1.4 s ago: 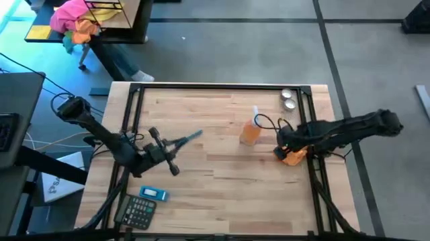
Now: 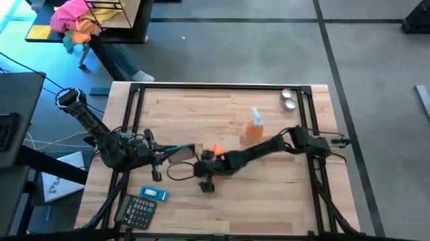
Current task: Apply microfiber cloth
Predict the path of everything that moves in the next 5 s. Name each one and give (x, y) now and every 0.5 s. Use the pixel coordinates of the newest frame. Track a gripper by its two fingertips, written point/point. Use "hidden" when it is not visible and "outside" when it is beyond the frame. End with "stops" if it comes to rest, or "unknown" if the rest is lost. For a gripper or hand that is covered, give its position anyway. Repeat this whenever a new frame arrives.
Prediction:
smartphone in teal case: (180, 153) (178, 150) (175, 148) (173, 145) (173, 144) (170, 147) (168, 149) (167, 149) (170, 147) (183, 147) (189, 143)
orange microfiber cloth: (214, 158) (208, 161) (202, 164) (196, 167) (194, 166) (194, 154) (191, 148) (186, 151) (189, 155) stops
left gripper: (175, 147)/(176, 150) (173, 144)/(174, 148) (171, 142)/(172, 145) (169, 140)/(170, 143) (169, 139)/(170, 143) (166, 142)/(166, 145) (163, 143)/(163, 147) (162, 144)/(163, 147) (166, 145)/(167, 148) (181, 146)/(182, 149) (189, 141)/(191, 144)
right gripper: (204, 163)/(204, 165) (200, 163)/(201, 165) (197, 163)/(198, 165) (194, 163)/(195, 165) (190, 160)/(191, 162) (190, 143)/(190, 146) (193, 133)/(193, 137) (196, 136)/(197, 139) (208, 142)/(208, 145) (204, 141)/(205, 144) (200, 145)/(201, 151)

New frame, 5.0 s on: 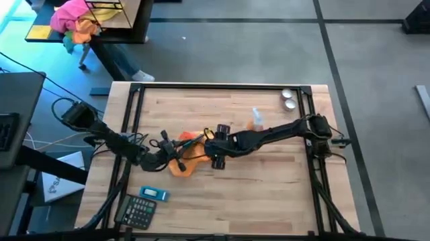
smartphone in teal case: (189, 143) (183, 129) (177, 116) (190, 118) (208, 140) (208, 163) (197, 158) (191, 161) (194, 166) (200, 165) (203, 170)
orange microfiber cloth: (190, 153) (185, 135) (180, 117) (186, 115) (202, 138) (213, 166) (208, 167) stops
left gripper: (189, 141)/(191, 144) (183, 129)/(185, 132) (177, 117)/(179, 121) (186, 119)/(188, 123) (203, 140)/(205, 144) (206, 161)/(207, 164) (194, 156)/(195, 160) (181, 154)/(181, 158) (185, 156)/(185, 160) (191, 156)/(191, 160) (192, 158)/(191, 169)
right gripper: (200, 145)/(201, 151) (202, 145)/(201, 153) (204, 144)/(201, 155) (217, 142)/(212, 155) (230, 142)/(226, 157) (227, 154)/(226, 168) (219, 164)/(218, 177) (218, 162)/(217, 176) (215, 153)/(213, 167) (206, 161)/(204, 173) (208, 167)/(208, 173)

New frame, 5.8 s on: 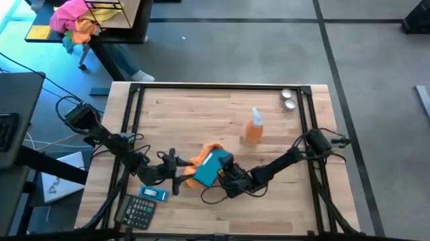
smartphone in teal case: (212, 167) (206, 169) (210, 169) (210, 170) (206, 171) (201, 172) stops
left gripper: (193, 164)/(193, 175) (200, 164)/(200, 175) (205, 169)/(203, 177) (204, 170)/(202, 177) (199, 172)/(198, 178) (189, 176)/(187, 180) stops
right gripper: (218, 169)/(219, 172) (211, 171)/(212, 174) (221, 173)/(217, 183) (222, 173)/(219, 180) (215, 168)/(214, 171) (202, 165)/(201, 167) (197, 163)/(197, 166) (198, 162)/(197, 165) (203, 163)/(202, 166) (208, 164)/(207, 167) (210, 164)/(209, 167)

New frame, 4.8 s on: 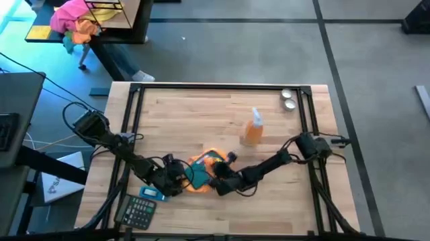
orange microfiber cloth: (206, 170) (206, 170) (209, 171) (206, 171) (204, 170) (206, 167) (209, 167) (206, 173) (210, 178) (216, 175) (215, 175)
left gripper: (189, 177)/(187, 181) (189, 177)/(187, 181) (189, 177)/(187, 181) (189, 177)/(187, 181) (187, 177)/(186, 181) (187, 177)/(186, 181) (187, 177)/(186, 181) (187, 176)/(185, 180) (184, 174)/(183, 179) (179, 171)/(179, 182) (190, 172)/(187, 183)
right gripper: (211, 165)/(210, 167) (209, 164)/(208, 167) (220, 165)/(218, 168) (205, 171)/(204, 174) (192, 169)/(191, 171) (202, 160)/(201, 163) (216, 163)/(215, 166) (197, 186)/(196, 189) (207, 195)/(206, 198) (227, 187)/(226, 191) (229, 174)/(226, 180)

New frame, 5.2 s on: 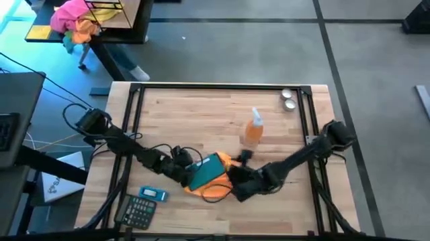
smartphone in teal case: (204, 171) (204, 171) (204, 169) (205, 168) (204, 160) (204, 149) (208, 148) (211, 150) (207, 149) (203, 149) (199, 147)
left gripper: (194, 172)/(190, 183) (196, 168)/(189, 182) (193, 163)/(188, 176) (194, 165)/(189, 178) (186, 160)/(184, 173) (178, 153)/(180, 163) (189, 150)/(190, 160) (189, 153)/(191, 162) (191, 152)/(193, 159) (193, 151)/(194, 156) (193, 149)/(195, 153)
right gripper: (229, 168)/(226, 175) (216, 170)/(212, 185) (212, 165)/(210, 180) (208, 165)/(209, 175) (206, 157)/(208, 164) (207, 147)/(209, 152) (213, 145)/(215, 151) (216, 147)/(218, 154) (213, 147)/(215, 154) (210, 146)/(213, 153) (209, 151)/(212, 159)

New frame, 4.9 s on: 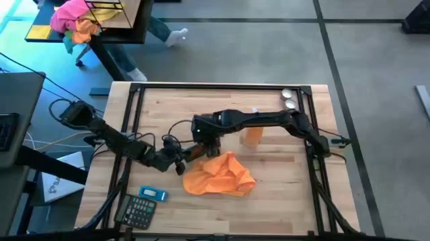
smartphone in teal case: (200, 149) (198, 139) (195, 139) (197, 151) (202, 153) (202, 158) (202, 162) stops
orange microfiber cloth: (219, 175) (219, 175) (216, 174) (208, 167) (206, 167) (211, 170) (215, 163) (214, 155) (210, 153) (227, 140) (218, 142)
left gripper: (194, 150)/(196, 154) (190, 144)/(191, 148) (188, 145)/(189, 149) (188, 156)/(190, 159) (189, 156)/(190, 160) (187, 155)/(187, 162) (188, 158)/(187, 164) (191, 164)/(190, 168) (195, 171)/(194, 176) stops
right gripper: (208, 146)/(211, 153) (213, 169)/(215, 180) (212, 173)/(213, 177) (197, 160)/(197, 163) (191, 160)/(191, 163) (196, 165)/(196, 168) (203, 157)/(203, 161) (204, 151)/(205, 154) (196, 159)/(196, 163) (214, 146)/(213, 149) (204, 149)/(203, 152)

